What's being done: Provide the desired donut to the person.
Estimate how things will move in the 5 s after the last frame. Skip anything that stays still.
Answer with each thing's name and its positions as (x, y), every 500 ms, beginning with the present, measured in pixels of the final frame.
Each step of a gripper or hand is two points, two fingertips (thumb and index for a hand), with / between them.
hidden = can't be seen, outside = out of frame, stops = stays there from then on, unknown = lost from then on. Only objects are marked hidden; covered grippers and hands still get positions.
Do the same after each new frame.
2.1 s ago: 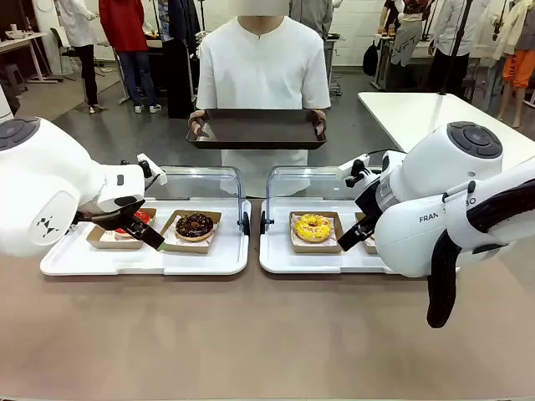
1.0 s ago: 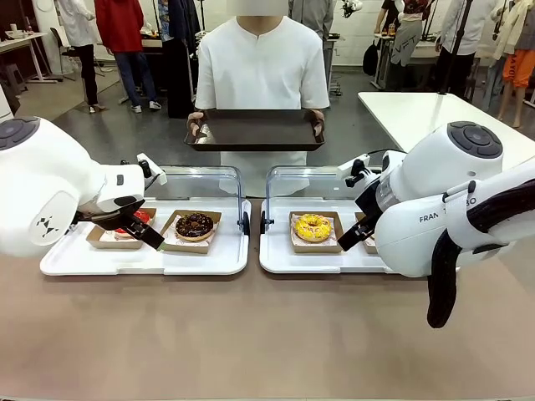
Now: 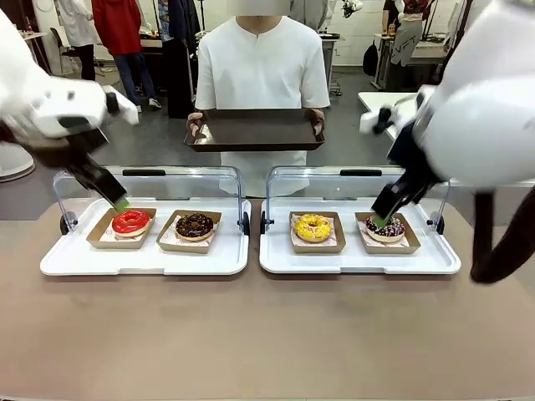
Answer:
hand on the right: (313, 110)/(317, 134) (313, 110)/(317, 134) (313, 111)/(317, 135) (312, 111)/(316, 135) (311, 110)/(315, 134) (311, 110)/(316, 134) (313, 110)/(318, 134) (321, 106)/(329, 122) (350, 86)/(363, 87) (386, 105)/(391, 125) (390, 132)/(397, 158)
robot's left gripper: (128, 214)/(99, 193) (87, 157)/(53, 137) (87, 157)/(54, 137) (76, 140)/(58, 130) outside/(12, 113) outside outside stops
robot's right gripper: (406, 207)/(374, 227) (454, 120)/(413, 142) (454, 117)/(413, 139) (457, 131)/(442, 127) (503, 99)/(529, 94) outside outside stops

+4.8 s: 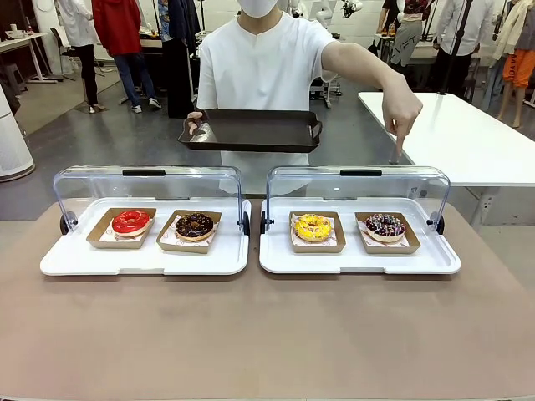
hand on the right: (390, 131)/(397, 156) (389, 133)/(397, 160) (383, 131)/(395, 158) (377, 130)/(389, 158) (373, 127)/(385, 154) (377, 126)/(387, 153) stops
robot's right gripper: outside outside outside (455, 126)/(476, 126) (436, 177)/(462, 188) (444, 220)/(474, 246) (435, 233)/(462, 264) (436, 235)/(464, 266) (435, 235)/(460, 265) (406, 239)/(420, 267) (398, 240)/(410, 267)

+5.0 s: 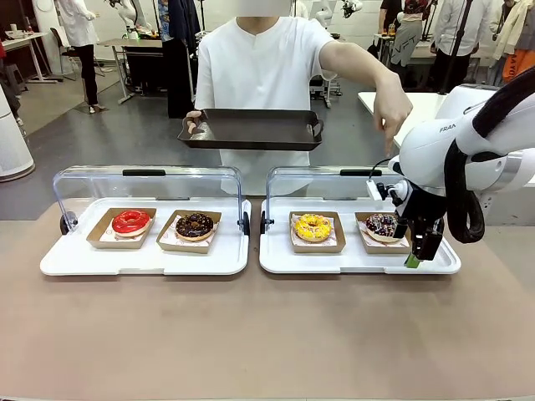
hand on the right: (379, 129)/(388, 156) (379, 129)/(387, 156) (379, 129)/(388, 156) (378, 129)/(386, 156) (378, 130)/(386, 156) (377, 130)/(386, 156) (376, 130)/(385, 156) (375, 129)/(384, 156) (375, 130)/(383, 158) (362, 116)/(367, 126) (331, 114)/(337, 132)
robot's right gripper: (398, 240)/(410, 267) (397, 240)/(409, 267) (389, 246)/(400, 273) (386, 237)/(395, 262) (387, 241)/(395, 266) (388, 243)/(396, 267) (389, 244)/(395, 265) (390, 251)/(394, 264) (391, 257)/(391, 258) stops

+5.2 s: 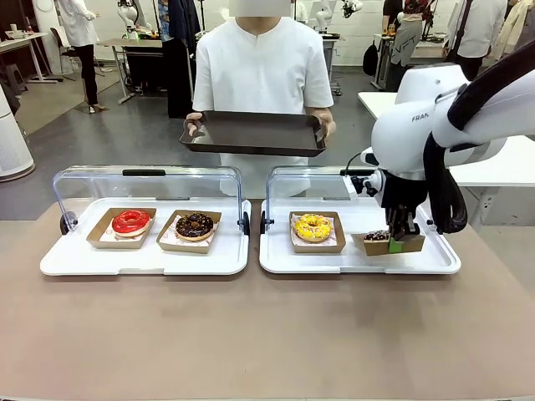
sprinkled chocolate donut in cardboard box: (388, 241) (388, 204) (387, 166) (387, 135) (387, 135) (387, 135) (377, 132) (364, 130) (335, 130) (313, 132) (316, 134)
black serving tray: (252, 134) (253, 132) (253, 131) (254, 132) (255, 142) (256, 151) (257, 152) (257, 151) stops
hand on the left: (201, 115)/(191, 135) (201, 115)/(191, 135) (201, 115)/(191, 135) (200, 116)/(190, 137) (196, 124)/(186, 147) (192, 131)/(181, 157) (191, 132)/(181, 158) (191, 131)/(181, 157) stops
hand on the right: (317, 115)/(324, 140) (316, 116)/(323, 138) (314, 116)/(321, 137) (314, 117)/(321, 138) (319, 124)/(328, 147) (323, 130)/(334, 156) (325, 130)/(336, 157) stops
robot's right gripper: (393, 251)/(393, 251) (393, 218)/(394, 218) (395, 152)/(396, 152) (390, 141)/(390, 142) (390, 141)/(391, 142) (390, 141)/(391, 142) (390, 141)/(391, 142) (372, 136)/(372, 137) (331, 133)/(331, 134) (311, 136)/(311, 136) (316, 139)/(316, 140)

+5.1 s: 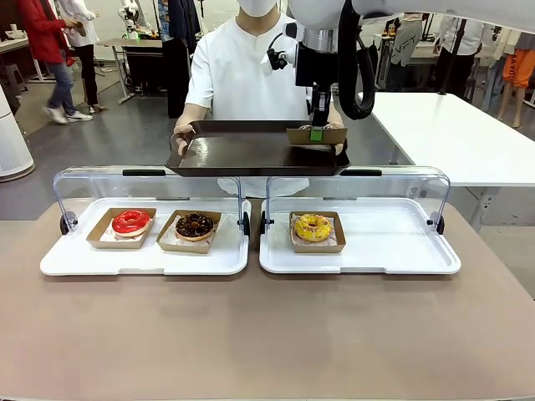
sprinkled chocolate donut in cardboard box: (317, 134) (312, 134) (312, 137) (311, 143) (309, 149) (306, 145) (306, 145) (305, 145) (304, 139) (303, 130) (297, 134)
black serving tray: (257, 148) (258, 147) (258, 147) (257, 148) (257, 149) (253, 146) (253, 147) (252, 148) (253, 141) (255, 133) (255, 135)
hand on the left: (192, 128)/(181, 154) (192, 127)/(181, 153) (192, 127)/(180, 153) (191, 128)/(179, 154) (191, 129)/(179, 155) (189, 127)/(176, 152) (188, 129)/(176, 153) (187, 130)/(175, 154) (189, 124)/(176, 147) (197, 118)/(186, 138) (203, 120)/(194, 139)
hand on the right: (328, 127)/(338, 154) (327, 126)/(338, 152) (326, 126)/(337, 152) (326, 127)/(337, 152) (326, 127)/(338, 153) (324, 124)/(335, 150) (323, 124)/(334, 149) (321, 124)/(334, 148) (321, 120)/(333, 143) (319, 116)/(330, 135) (316, 121)/(323, 138)
robot's right gripper: (315, 140)/(315, 140) (310, 140)/(310, 140) (309, 142)/(309, 143) (308, 138)/(308, 149) (309, 133)/(311, 151) (310, 133)/(312, 152) (328, 115)/(338, 133) (393, 102)/(414, 126) (425, 138)/(442, 168) stops

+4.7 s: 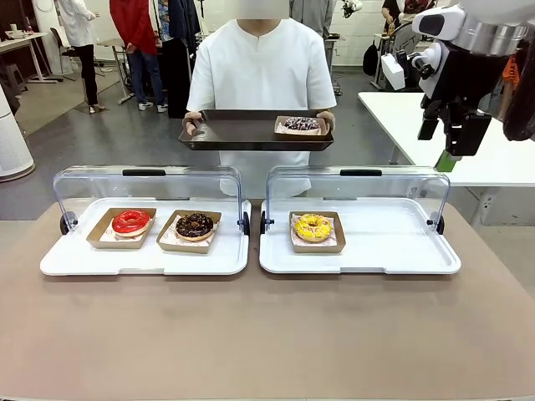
sprinkled chocolate donut in cardboard box: (301, 128) (295, 138) (298, 137) (300, 138) (303, 139) (303, 139) (303, 140) (304, 139) (308, 138) (310, 137) (312, 136)
black serving tray: (256, 130) (255, 138) (257, 138) (260, 139) (263, 139) (263, 140) (263, 140) (264, 139) (267, 139) (270, 138) (273, 137)
hand on the left: (201, 116)/(191, 134) (205, 123)/(196, 142) (206, 123)/(198, 141) (208, 123)/(199, 142) (211, 124)/(202, 143) (211, 124)/(202, 143) (211, 124)/(202, 143) (212, 124)/(203, 143) (203, 127)/(196, 141) (136, 119)/(117, 128) (99, 125)/(80, 139)
hand on the right: (318, 115)/(327, 133) (314, 124)/(321, 141) (314, 124)/(322, 142) (316, 124)/(324, 142) (319, 125)/(326, 143) (320, 124)/(327, 143) (320, 125)/(327, 144) (322, 124)/(329, 143) (324, 123)/(330, 141) (325, 122)/(332, 140) (326, 121)/(334, 139)
robot's right gripper: (425, 141)/(442, 170) (425, 141)/(442, 170) (425, 141)/(442, 170) (450, 132)/(462, 155) (507, 119)/(516, 143) (521, 141)/outside (507, 155)/(528, 171) (513, 152)/(533, 169) stops

